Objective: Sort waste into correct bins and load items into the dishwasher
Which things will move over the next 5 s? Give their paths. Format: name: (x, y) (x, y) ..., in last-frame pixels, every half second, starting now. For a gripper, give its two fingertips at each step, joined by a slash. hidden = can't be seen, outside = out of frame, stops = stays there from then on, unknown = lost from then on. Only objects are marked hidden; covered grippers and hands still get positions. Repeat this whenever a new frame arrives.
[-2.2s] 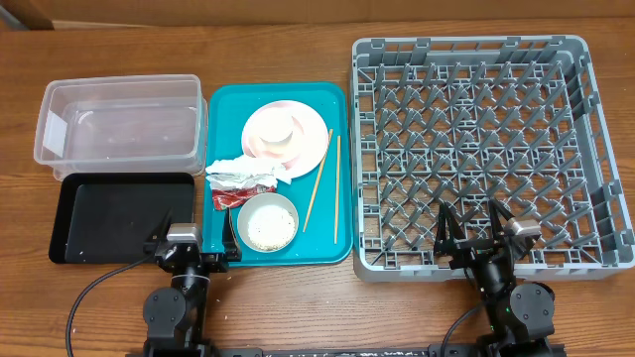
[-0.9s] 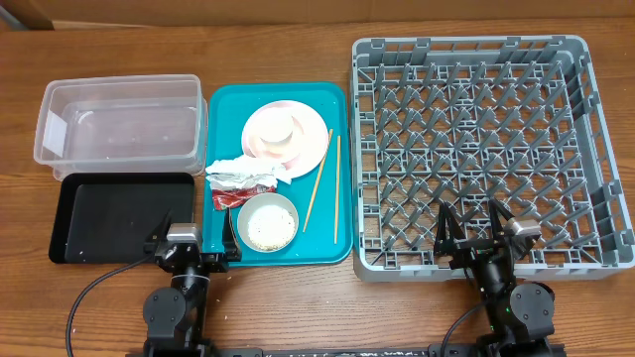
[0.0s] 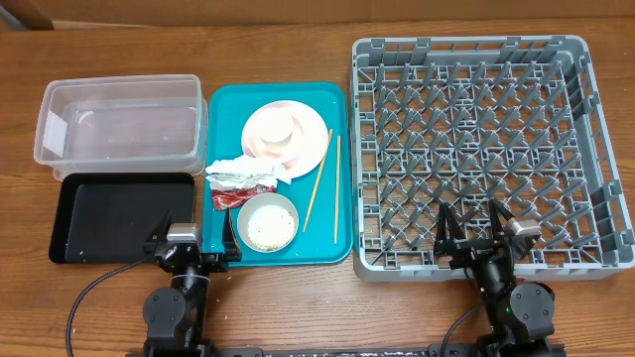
robot's left gripper: (173, 210)/(227, 210) (173, 210)/(227, 210) (173, 210)/(227, 210) (173, 210)/(227, 210) (173, 210)/(227, 210) (174, 210)/(227, 210) (172, 207)/(228, 211) (186, 184)/(242, 190) (220, 166)/(255, 165) (233, 170)/(234, 169) (224, 177)/(240, 166)

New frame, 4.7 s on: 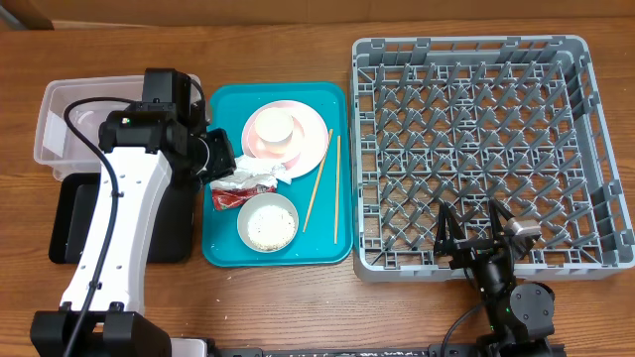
robot's left gripper: (222, 171)/(234, 166) (228, 183)/(250, 165) (234, 185)/(255, 163) (236, 186)/(257, 165) (235, 192)/(254, 175) (237, 191)/(256, 174) (240, 186)/(250, 176) (245, 181)/(245, 181) (245, 160)/(245, 160) (231, 170)/(245, 160) (224, 182)/(255, 160)

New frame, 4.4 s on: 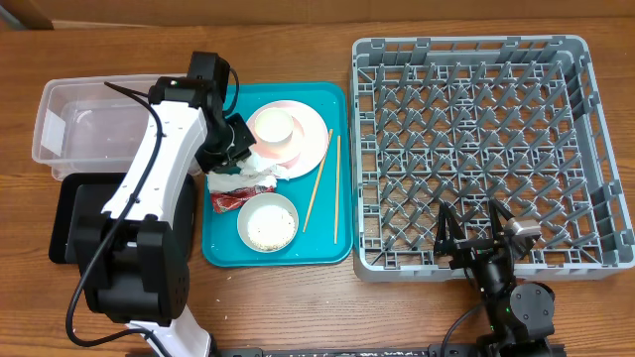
crumpled white napkin: (247, 175) (246, 175) (246, 175) (244, 171) (240, 151) (192, 131) (145, 125) (142, 137) (147, 144) stops
robot's left gripper: (236, 164)/(244, 159) (225, 181)/(255, 160) (227, 192)/(252, 169) (239, 179)/(242, 176) (243, 164)/(243, 164) (187, 116)/(187, 116) (123, 123)/(123, 123) (134, 136)/(138, 131) (146, 137)/(165, 115) (211, 162)/(211, 162) (262, 184)/(262, 184)

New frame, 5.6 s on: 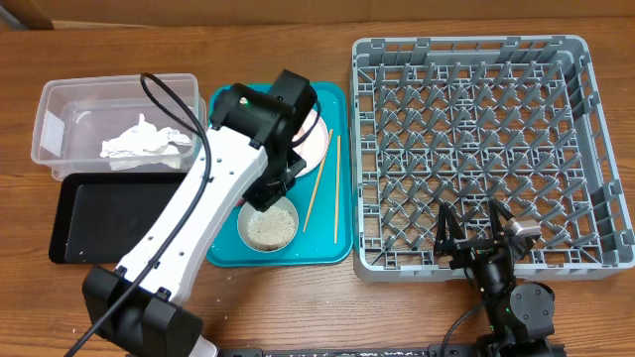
red snack wrapper: (242, 194) (242, 194) (242, 194) (242, 194) (242, 194) (243, 194) (244, 194) (246, 194) (252, 166) (196, 129) (171, 121)
robot's left gripper: (272, 197)/(272, 196) (265, 221)/(270, 214) (256, 220)/(263, 206) (220, 202)/(227, 180) (224, 211)/(234, 183) (234, 209)/(240, 186) (238, 206)/(242, 190) (242, 201)/(243, 199) (246, 170)/(246, 170) (194, 118)/(195, 117) (144, 130)/(145, 125)

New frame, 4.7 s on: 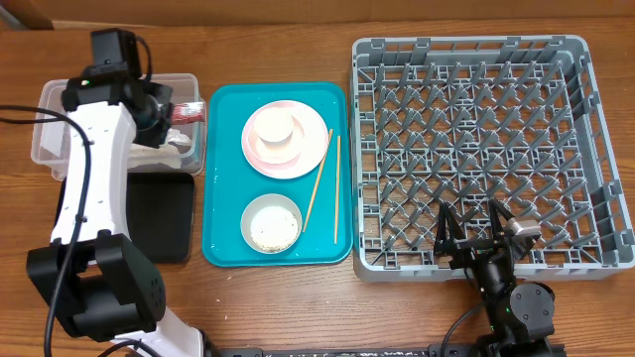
red snack wrapper: (174, 114) (169, 125) (165, 136) (162, 145) stops
robot's left gripper: (162, 124)/(163, 120) (143, 140)/(146, 129) (147, 128)/(155, 108) (236, 163)/(243, 158) (298, 191)/(313, 190) (308, 196)/(308, 196) (320, 212)/(323, 212) (312, 212)/(322, 214) (306, 227)/(318, 229) (299, 224)/(312, 226) (295, 226)/(308, 228)

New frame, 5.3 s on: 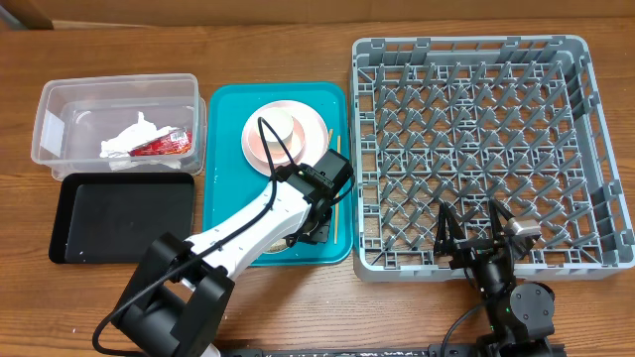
light grey bowl: (271, 223) (271, 223) (270, 224) (263, 220) (225, 208) (163, 206) (143, 193) (130, 202) (134, 198) (136, 191) (112, 189)
white rice: (274, 228) (274, 228) (273, 229) (265, 226) (225, 213) (158, 210) (138, 202) (133, 226) (139, 236) stops
robot's left gripper: (294, 231)/(305, 233) (295, 232)/(303, 233) (296, 232)/(296, 232) (292, 230)/(293, 230) (253, 202)/(254, 202) (184, 186)/(184, 186) (152, 178)/(152, 178) (131, 191)/(131, 191) (134, 190)/(134, 190) (133, 184)/(133, 184) (110, 184)/(110, 184)

